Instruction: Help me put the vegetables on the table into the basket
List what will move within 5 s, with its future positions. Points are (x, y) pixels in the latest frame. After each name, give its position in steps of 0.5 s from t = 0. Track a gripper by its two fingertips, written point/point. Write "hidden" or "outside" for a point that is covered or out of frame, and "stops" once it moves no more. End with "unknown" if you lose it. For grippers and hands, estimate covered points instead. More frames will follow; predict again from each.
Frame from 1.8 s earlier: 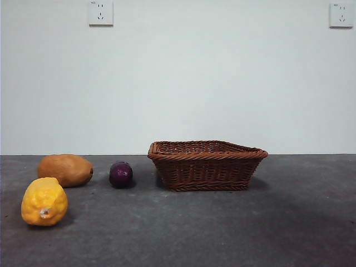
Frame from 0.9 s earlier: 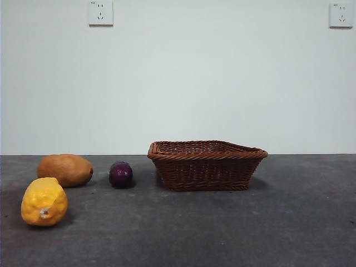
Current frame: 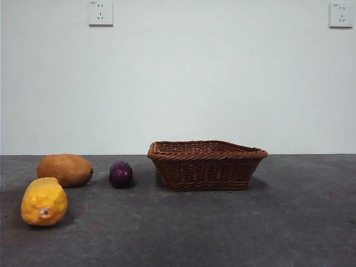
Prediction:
brown wicker basket: (207, 165) (207, 165) (207, 165) (207, 165) (207, 165) (221, 104) (247, 25) (266, 62) (273, 115) (269, 111) (269, 112)
yellow corn cob: (44, 201) (44, 201) (44, 201) (44, 201) (44, 201) (44, 201) (44, 201) (44, 201) (44, 201) (44, 202) (47, 177)
left gripper: outside outside outside outside (0, 20)/(15, 12) (0, 33)/(15, 25) (0, 72)/(24, 65) (0, 106)/(39, 99) (0, 151)/(56, 141) (11, 200)/(70, 188) (30, 177)/(74, 172)
right gripper: outside outside (229, 90)/(266, 106) (221, 149)/(254, 155) (229, 156)/(240, 156) (240, 89)/(245, 89) outside outside (287, 91)/(293, 91) (282, 88)/(289, 87) (282, 87)/(288, 86)

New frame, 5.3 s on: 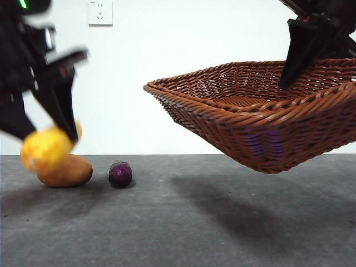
brown wicker basket: (268, 111) (258, 140) (236, 159) (225, 164) (245, 139) (258, 105) (258, 103) (254, 101) (254, 101) (257, 108) (247, 124)
yellow corn cob: (51, 146) (80, 93) (149, 133) (179, 159) (203, 144) (223, 109) (232, 108) (232, 102) (233, 103) (232, 110) (212, 127)
brown potato: (65, 170) (65, 170) (65, 170) (65, 170) (65, 170) (65, 170) (65, 170) (65, 170) (66, 167) (69, 93) (112, 30)
left gripper: (36, 144)/(76, 142) (68, 94)/(107, 88) (139, 135)/(176, 128) (165, 142)/(217, 111) (88, 61)/(131, 50) (23, 100)/(74, 89) (31, 146)/(87, 127) (34, 176)/(89, 156) (43, 179)/(88, 164) (49, 106)/(90, 89) (96, 48)/(133, 19)
right gripper: (281, 86)/(288, 86) (270, 112)/(277, 111) (243, 125)/(250, 124) (230, 129)/(238, 127) (250, 113)/(257, 112) (270, 82)/(276, 82) (272, 78)/(278, 77) (267, 75)/(274, 75) (266, 75)/(273, 74) (268, 83)/(275, 83) (255, 99)/(262, 98)

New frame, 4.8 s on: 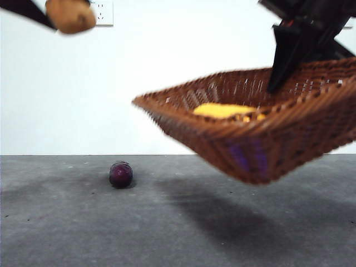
brown wicker basket: (259, 116) (232, 133) (222, 141) (222, 141) (255, 133) (283, 114) (282, 101) (279, 100) (279, 100) (280, 100) (260, 111)
yellow corn cob: (231, 118) (188, 137) (172, 145) (172, 146) (212, 136) (253, 114) (257, 101) (254, 99) (253, 98) (255, 99) (229, 111)
brown potato: (71, 14) (164, 51) (217, 95) (231, 119) (269, 116) (307, 97) (311, 84) (308, 83) (307, 83) (309, 83) (284, 93)
purple eggplant: (120, 174) (120, 174) (120, 174) (120, 174) (120, 174) (120, 174) (120, 174) (120, 174) (120, 174) (118, 111) (140, 35)
left gripper: (56, 29)/(89, 7) (146, 71)/(187, 34) (194, 113)/(246, 82) (194, 111)/(250, 78) (136, 93)/(186, 67) (93, 117)/(139, 104) (87, 161)/(135, 154) (88, 170)/(135, 165) (102, 181)/(137, 177) (106, 118)/(129, 116) (126, 45)/(139, 38)
right gripper: (270, 93)/(276, 92) (238, 106)/(245, 105) (226, 112)/(234, 111) (227, 112)/(235, 111) (265, 109)/(272, 109) (300, 93)/(307, 93) (301, 80)/(308, 80) (298, 79)/(305, 78) (296, 78)/(303, 78) (299, 79)/(306, 78) (275, 90)/(281, 89)

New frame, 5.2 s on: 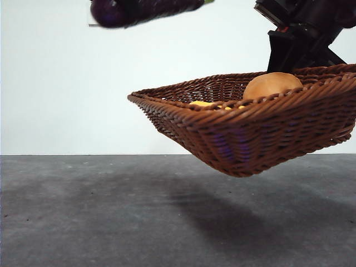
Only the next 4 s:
brown wicker basket: (251, 116) (250, 118) (229, 119) (229, 118) (239, 109) (265, 96) (300, 151) (298, 178) (298, 178)
yellow corn cob: (217, 116) hidden (207, 115) (204, 113) (199, 111) hidden hidden (267, 172) (267, 172)
brown potato: (273, 98) (281, 96) (267, 93) (263, 93) (261, 89) (271, 80) (319, 138) (317, 168) (317, 168)
purple eggplant: (149, 7) (174, 62) (189, 81) (189, 98) (184, 97) hidden (270, 137) (273, 161) (273, 161)
left gripper: (135, 19)/(144, 10) (128, 80)/(145, 70) (147, 98)/(168, 87) (132, 61)/(168, 61) (103, 0)/(154, 13) outside outside outside outside
right gripper: (264, 94)/(271, 93) (259, 93)/(266, 93) (240, 88)/(248, 87) (239, 87)/(247, 87) (251, 84)/(258, 83) (283, 78)/(289, 78) (326, 134)/(332, 134) (324, 160)/(331, 161) (320, 102)/(348, 118)

